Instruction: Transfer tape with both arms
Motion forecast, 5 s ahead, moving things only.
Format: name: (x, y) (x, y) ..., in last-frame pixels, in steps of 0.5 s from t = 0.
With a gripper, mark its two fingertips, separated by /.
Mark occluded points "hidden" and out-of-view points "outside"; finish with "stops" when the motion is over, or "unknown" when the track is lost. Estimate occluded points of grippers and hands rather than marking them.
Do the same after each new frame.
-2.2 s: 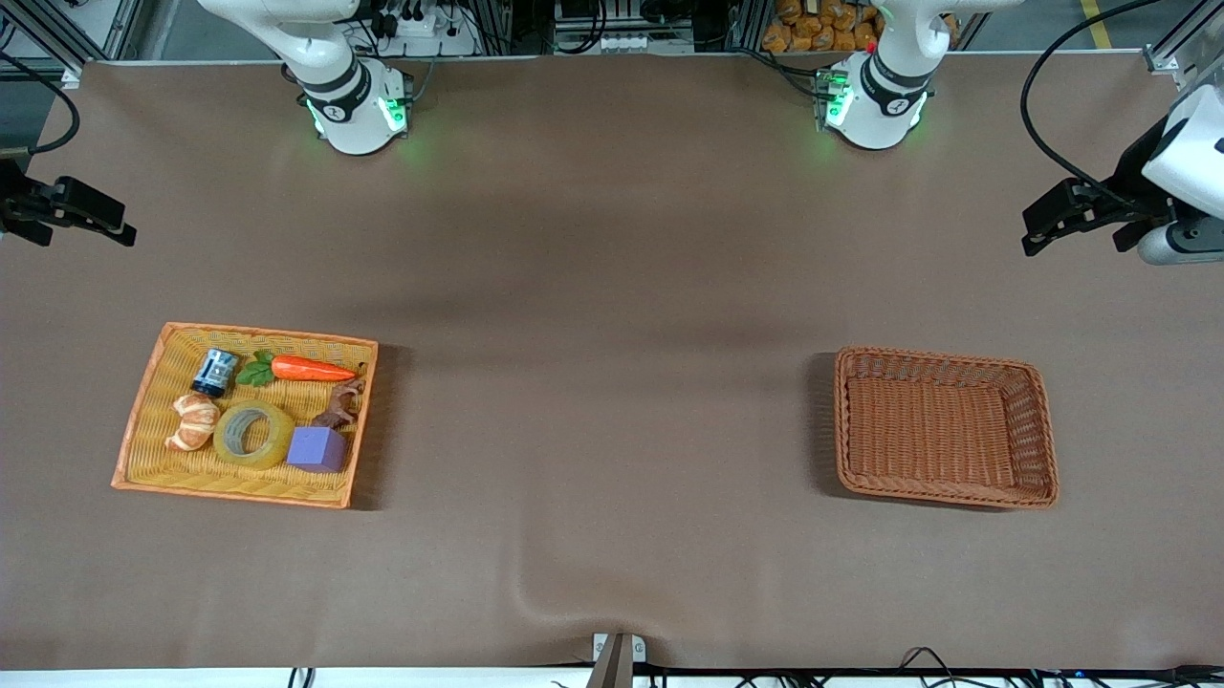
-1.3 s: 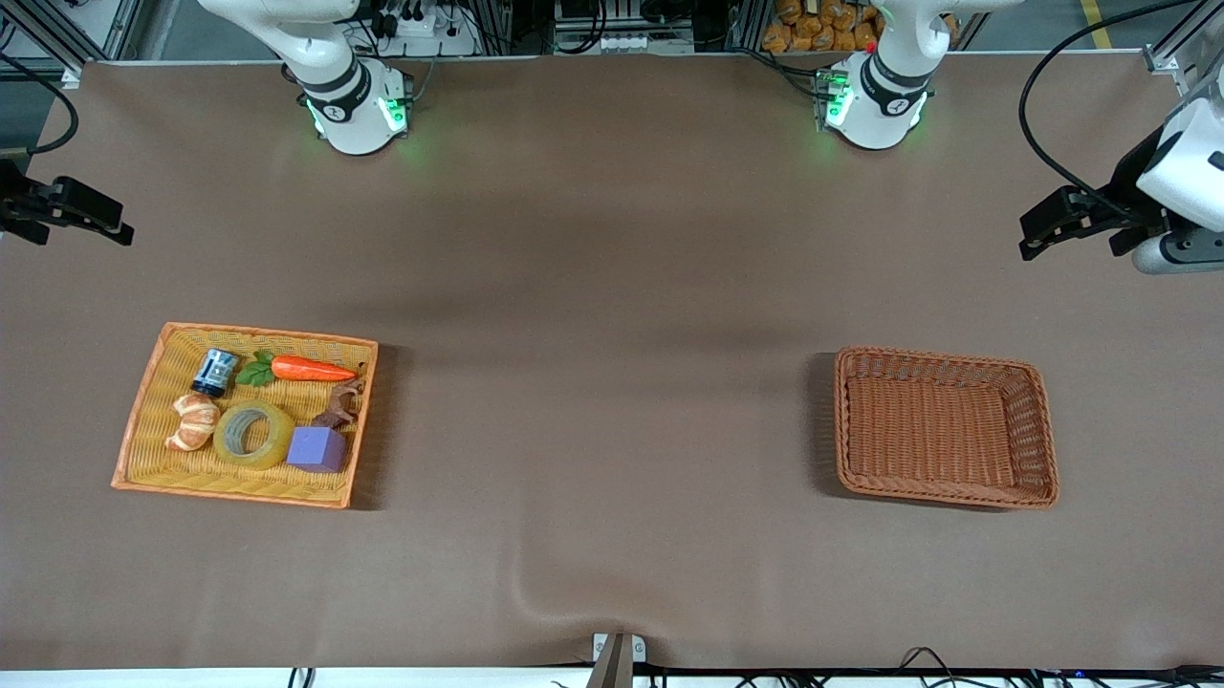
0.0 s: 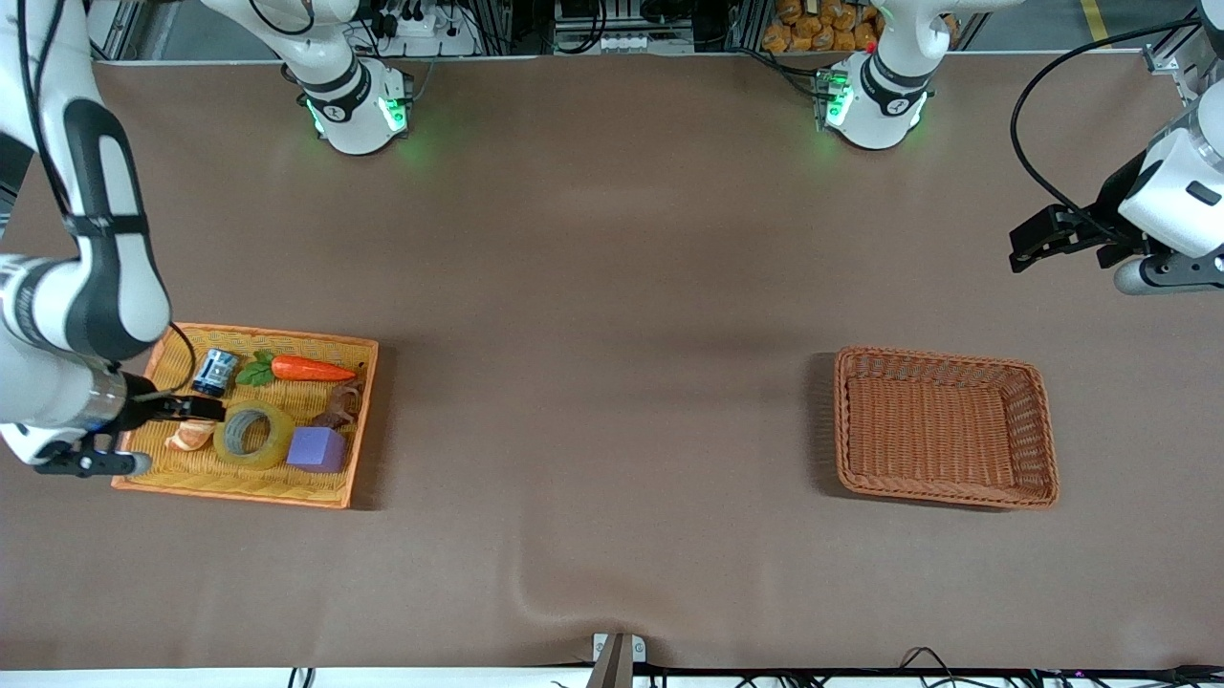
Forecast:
yellow tape roll: (252, 434) (252, 434) (252, 434) (241, 433) (229, 432) (284, 426) (421, 396) (536, 369) (580, 370) (595, 378) (595, 378)
robot's left gripper: (1016, 266)/(1096, 261) (1012, 269)/(1092, 265) (1010, 269)/(1090, 265) (1009, 271)/(1089, 267) (1014, 272)/(1094, 268) (1016, 273)/(1095, 268) (992, 309)/(1068, 305) (928, 354)/(997, 352) (847, 372)/(912, 371) (810, 375)/(871, 374) (690, 366)/(745, 359)
robot's right gripper: (161, 414)/(218, 414) (204, 442)/(255, 438) (214, 441)/(259, 438) (228, 439)/(240, 438) (194, 447)/(207, 445) (233, 440)/(247, 437) (397, 407)/(410, 403) (506, 360)/(519, 360) (559, 373)/(571, 374) (537, 381)/(581, 384) (392, 403)/(449, 399)

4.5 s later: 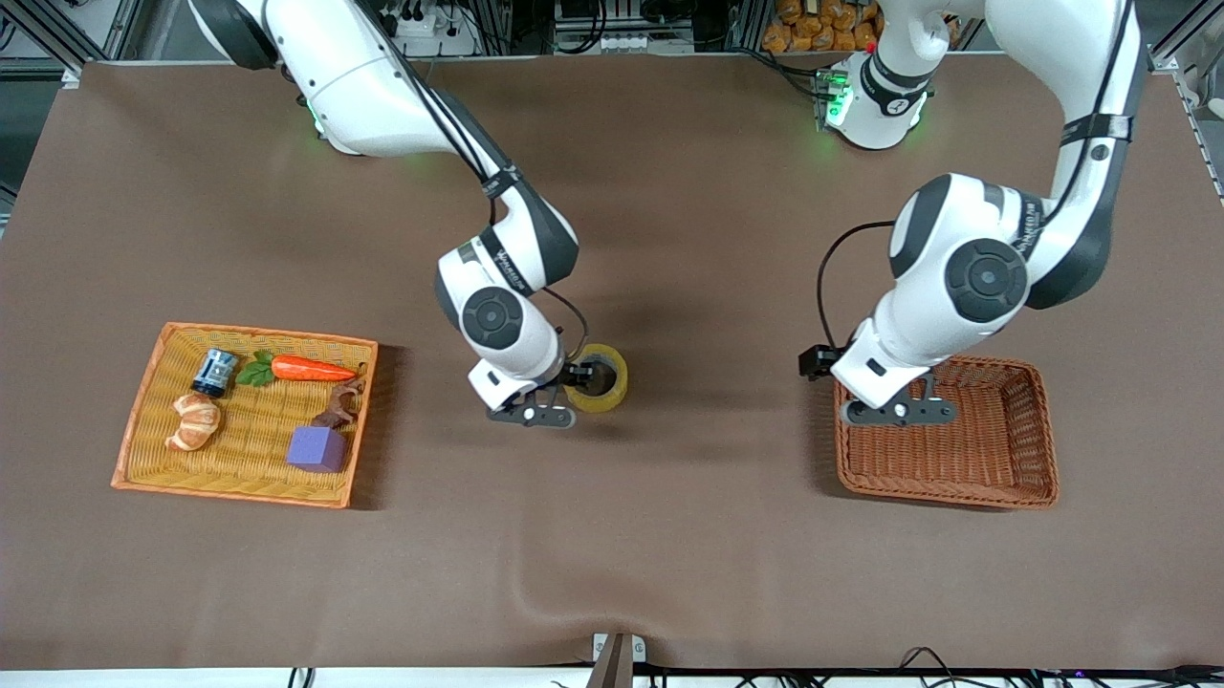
yellow tape roll: (595, 378) (595, 378) (595, 378) (594, 379) (608, 395) (712, 425) (827, 433) (890, 426) stops
robot's left gripper: (813, 375)/(874, 374) (698, 366)/(753, 359) (598, 368)/(648, 357) (595, 374)/(635, 365) (616, 382)/(627, 379) (719, 421)/(732, 418) (908, 433)/(922, 432) (912, 426)/(926, 425) (929, 440)/(981, 439) (973, 430)/(1042, 430) (1031, 349)/(1115, 349)
robot's right gripper: (542, 380)/(584, 383) (404, 402)/(461, 399) (254, 388)/(314, 380) (82, 327)/(153, 316) (61, 285)/(135, 280) (71, 273)/(145, 270) stops

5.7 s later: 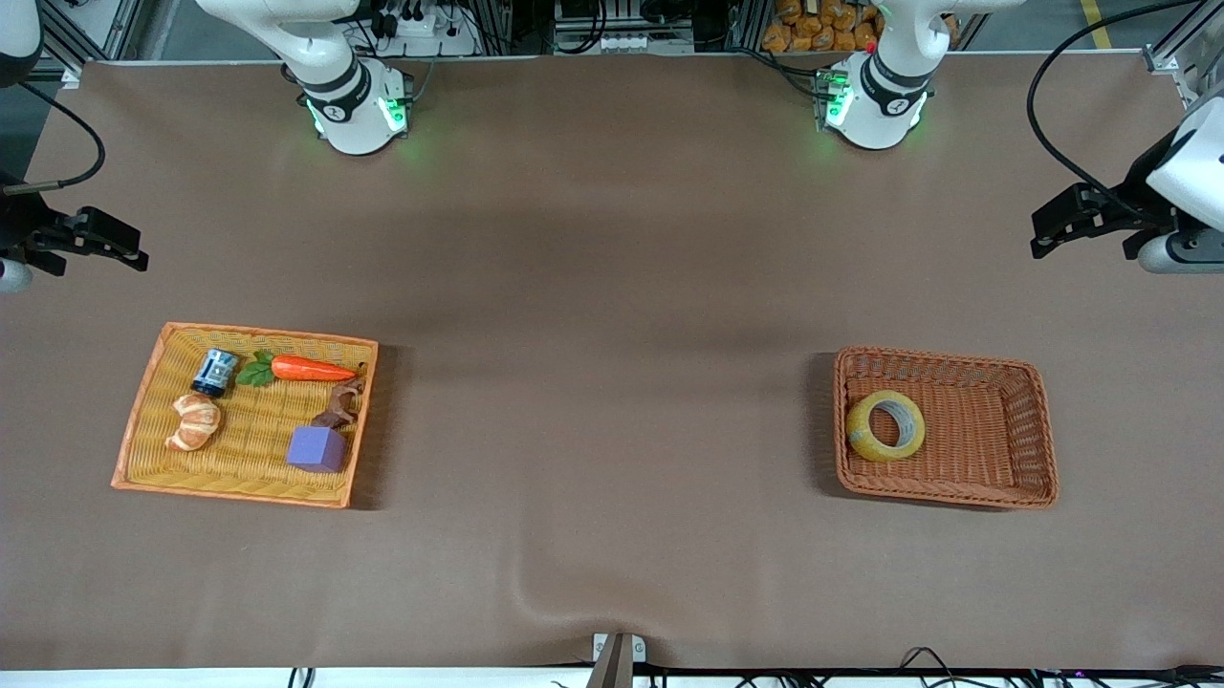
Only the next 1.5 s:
robot's left gripper: (1037, 253)/(1121, 253) (1046, 247)/(1131, 247) (1043, 234)/(1129, 234) (1037, 228)/(1122, 228)

